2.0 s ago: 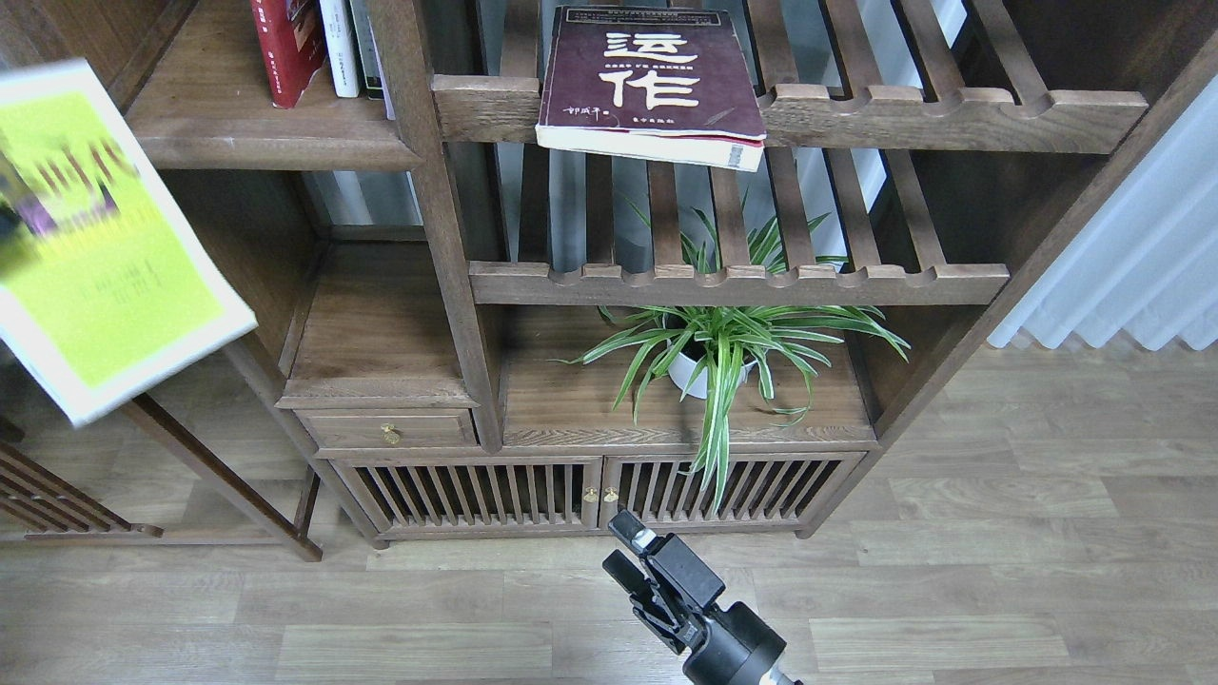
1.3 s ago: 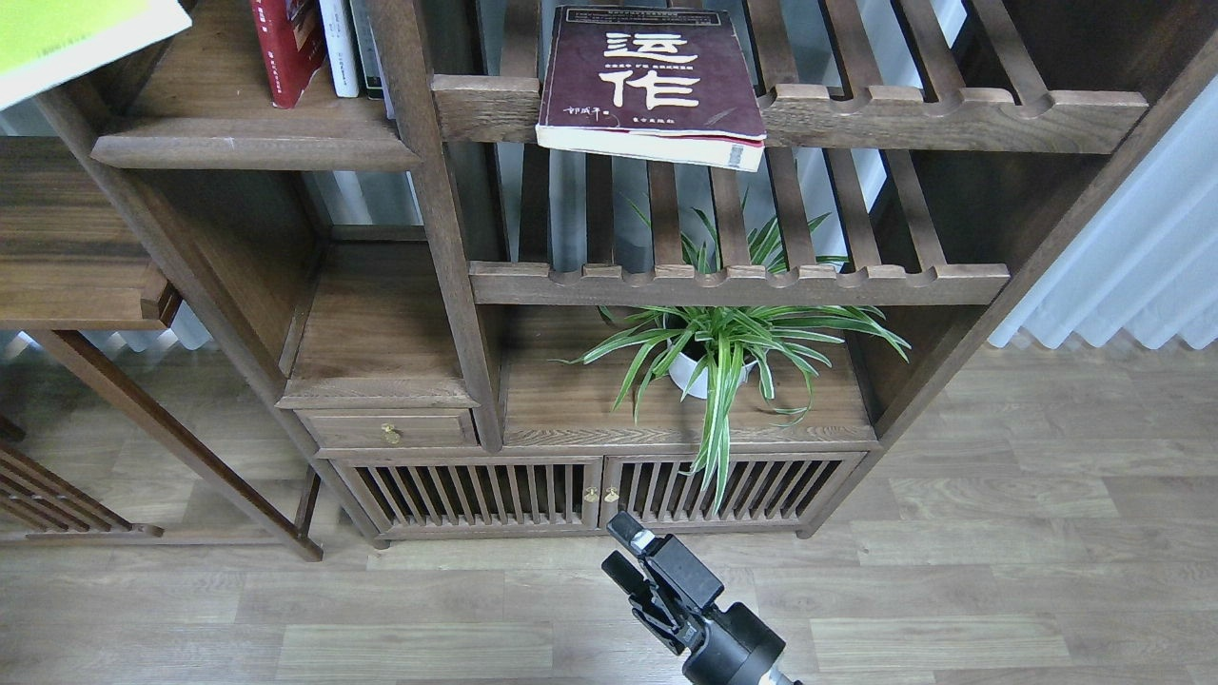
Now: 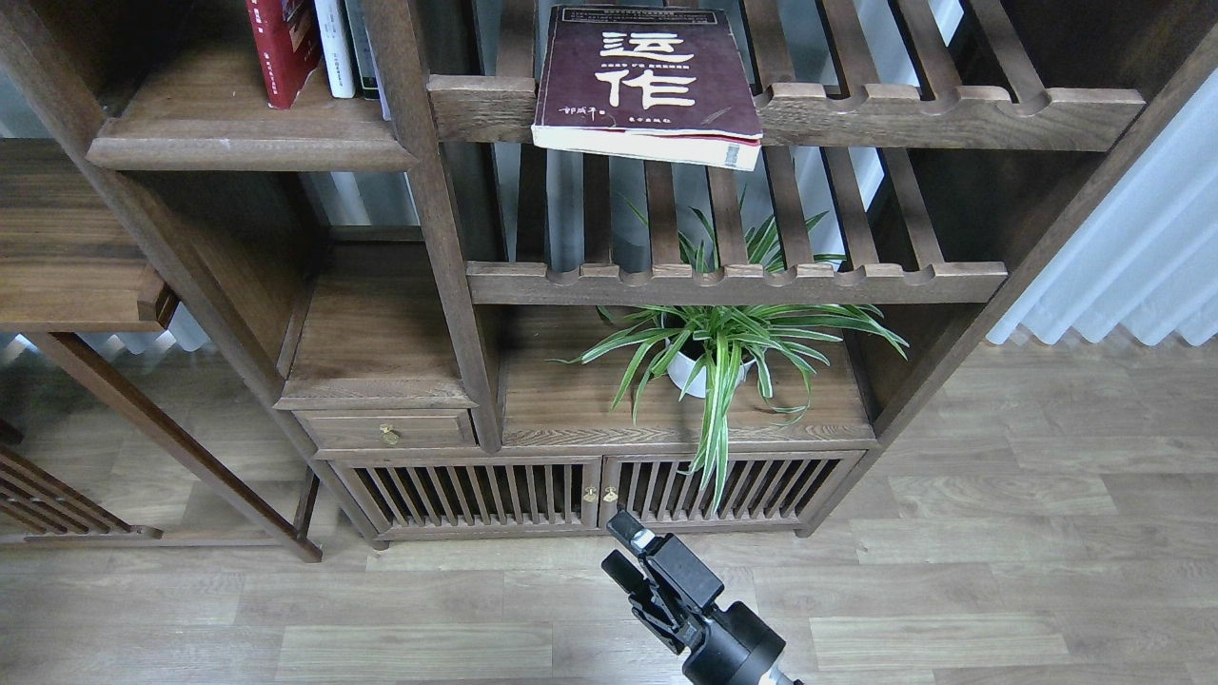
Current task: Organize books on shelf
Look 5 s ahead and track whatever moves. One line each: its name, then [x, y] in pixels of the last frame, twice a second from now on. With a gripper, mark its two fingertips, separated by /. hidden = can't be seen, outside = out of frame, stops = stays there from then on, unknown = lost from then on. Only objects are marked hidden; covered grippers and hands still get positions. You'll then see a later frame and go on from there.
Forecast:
yellow-green book: hidden hidden hidden hidden [226, 19] [215, 38] [213, 42] [211, 42] [219, 44] stops
robot's left gripper: outside outside outside outside outside outside outside outside outside outside [86, 126]/[166, 218]
robot's right gripper: [639, 503]/[574, 563] [638, 504]/[573, 565] [638, 505]/[573, 565] [642, 499]/[576, 559] [644, 498]/[578, 556] [644, 491]/[577, 549] [650, 489]/[583, 545] [649, 489]/[582, 546] [664, 475]/[596, 529] [679, 394]/[608, 446] [688, 265]/[605, 317]

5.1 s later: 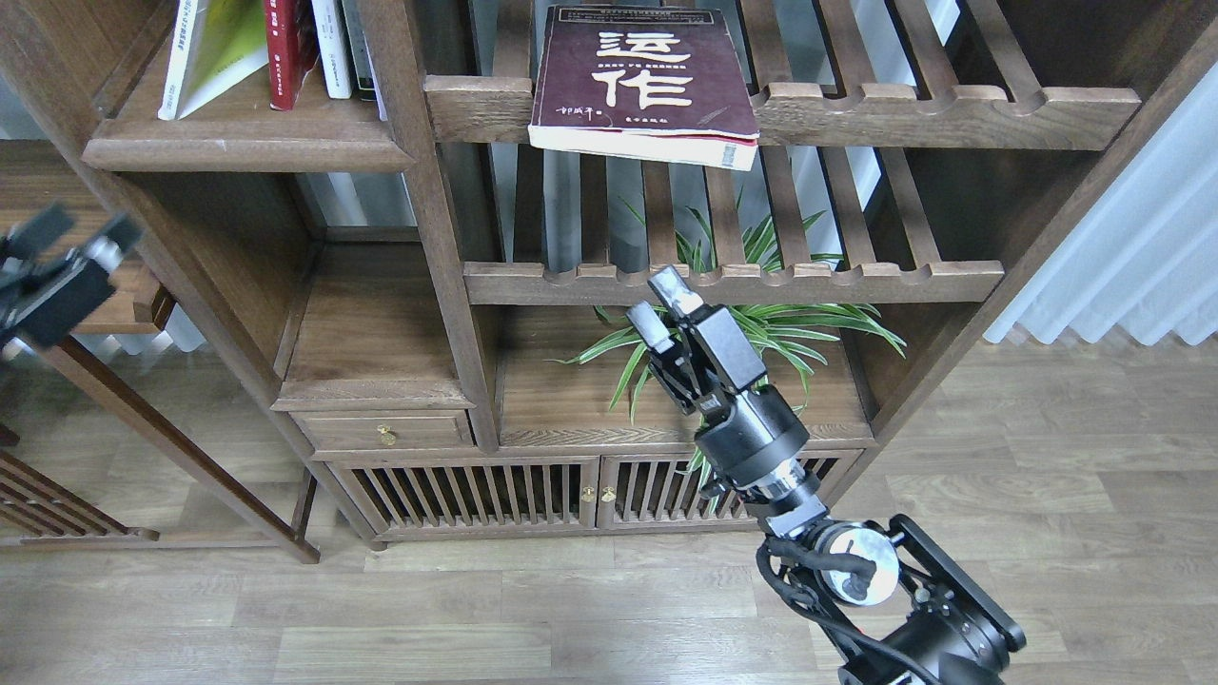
maroon book with white characters: [649, 86] [649, 86] [649, 86] [650, 83] [652, 74] [657, 86] [695, 288] [645, 405] [572, 437] [569, 467] [560, 474]
robot's left gripper: [62, 172]/[143, 258] [5, 275]/[94, 346] [3, 273]/[93, 344] [29, 282]/[116, 352] [16, 275]/[107, 346] [31, 292]/[123, 357] [124, 320]/[214, 372] [290, 422]/[364, 465] [340, 405]/[418, 440] [326, 368]/[412, 394] [368, 473]/[453, 485]
robot's right gripper: [682, 257]/[599, 309] [625, 125]/[531, 184] [683, 95]/[591, 140] [678, 65]/[614, 94] [659, 97]/[654, 99] [674, 80]/[669, 82] [717, 331]/[712, 333] [654, 440]/[650, 443] [592, 452]/[586, 457] [586, 487]/[579, 491] [577, 492]/[570, 497]

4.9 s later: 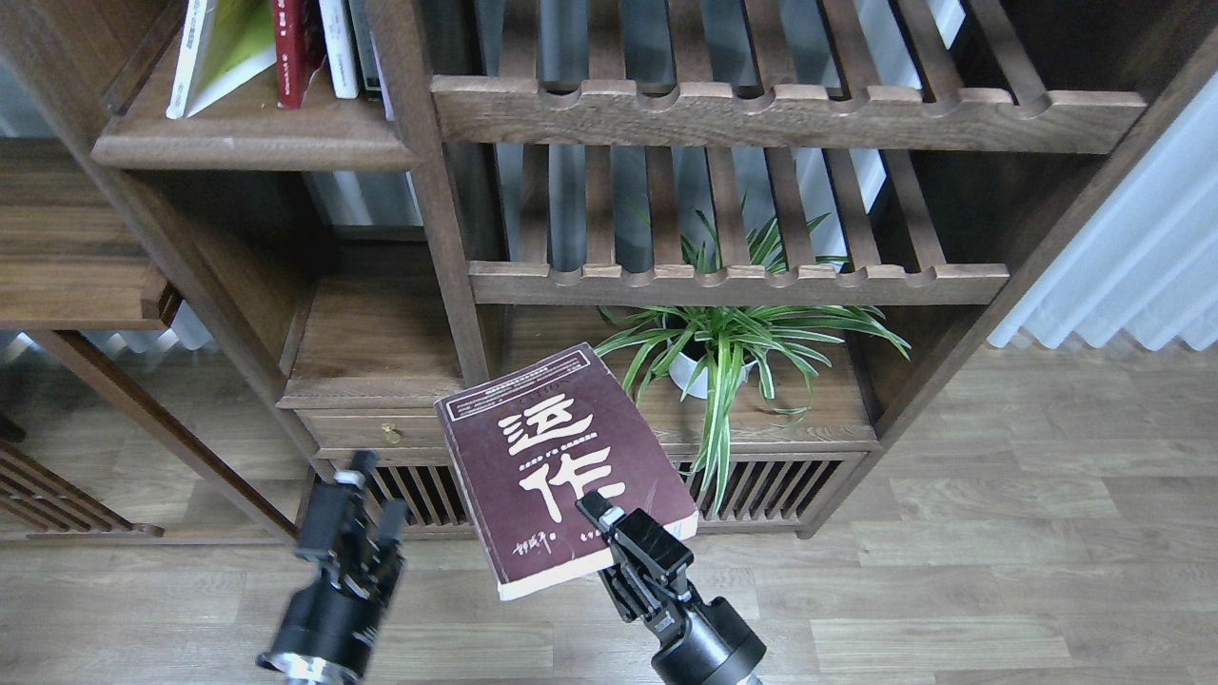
maroon book with white characters: [565, 470] [521, 506] [548, 492] [556, 500] [531, 533] [526, 553] [529, 552] [505, 570] [449, 555] [362, 531] [194, 415]
robot's left gripper: [349, 460]/[436, 472] [423, 472]/[506, 489] [432, 470]/[514, 491] [378, 484]/[457, 516] [428, 499]/[502, 543] [443, 519]/[511, 565] [490, 531]/[496, 535] [465, 543]/[470, 547] [446, 531]/[451, 536] [313, 479]/[319, 484] [170, 362]/[176, 369]
robot's right gripper: [584, 488]/[577, 493] [518, 531]/[512, 537] [535, 535]/[531, 539] [553, 544]/[549, 549] [541, 560]/[538, 566] [540, 578]/[536, 583] [535, 597]/[531, 605] [571, 562]/[525, 656] [599, 550]/[554, 635] [637, 543]/[593, 620] [644, 525]/[600, 599]

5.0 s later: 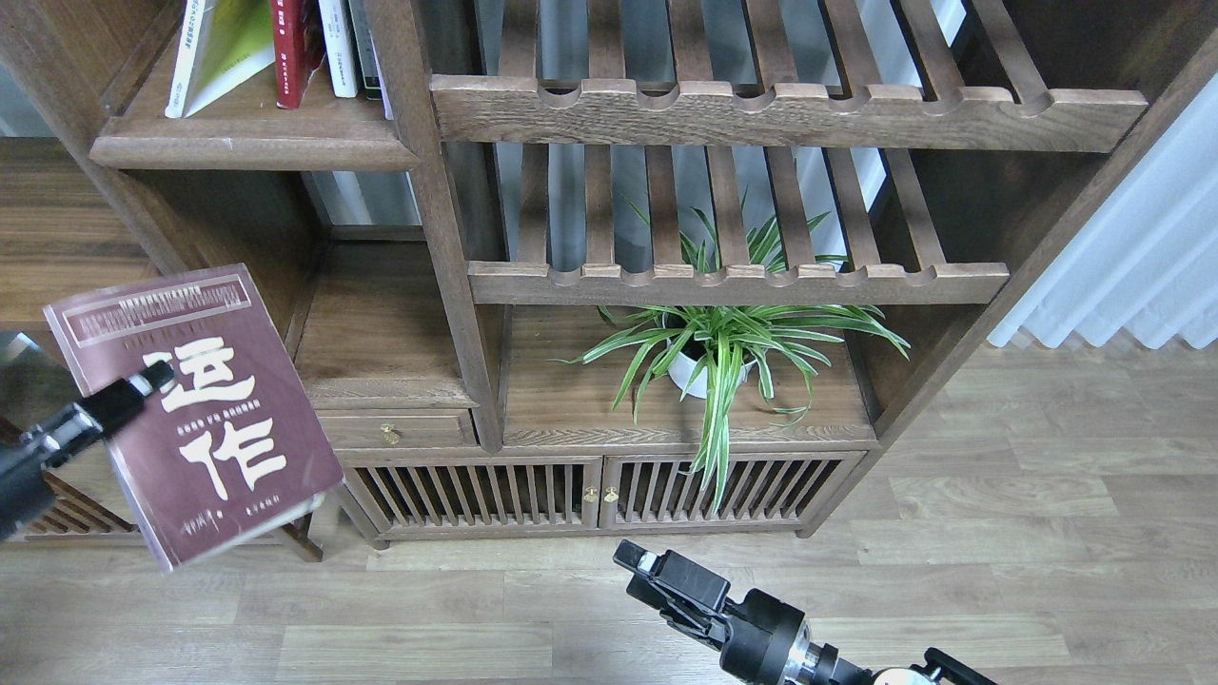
maroon book with white characters: [194, 415] [149, 238] [133, 99] [90, 46] hidden [67, 6] hidden [48, 4] hidden hidden hidden
robot's left gripper: [170, 362]/[176, 369] [120, 176]/[128, 185] outside outside outside outside outside outside outside outside outside

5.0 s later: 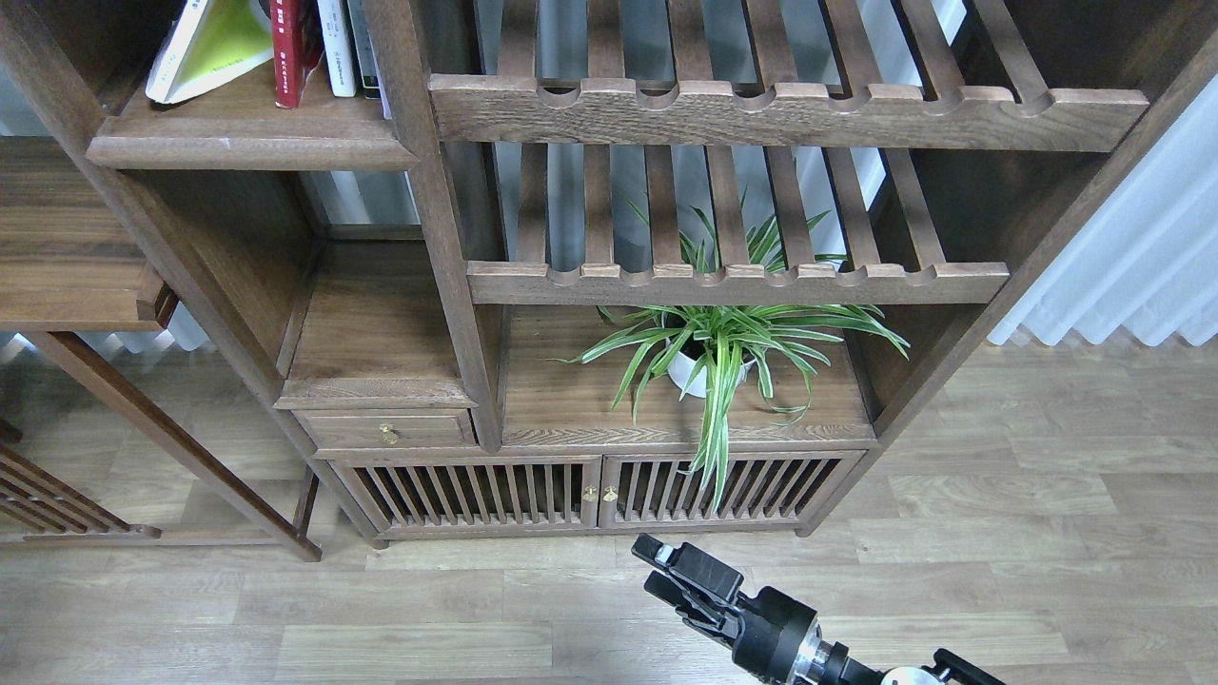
maroon book with white characters: hidden hidden hidden hidden hidden hidden [181, 8] [190, 8] [179, 20] [165, 35] [158, 46]
robot's right gripper: [663, 523]/[618, 592] [664, 519]/[618, 587] [665, 520]/[619, 589] [664, 520]/[619, 589] [673, 511]/[626, 576] [671, 511]/[623, 576] [676, 507]/[626, 569] [680, 501]/[628, 561] [680, 498]/[628, 557] [687, 486]/[634, 542] [697, 474]/[642, 527]

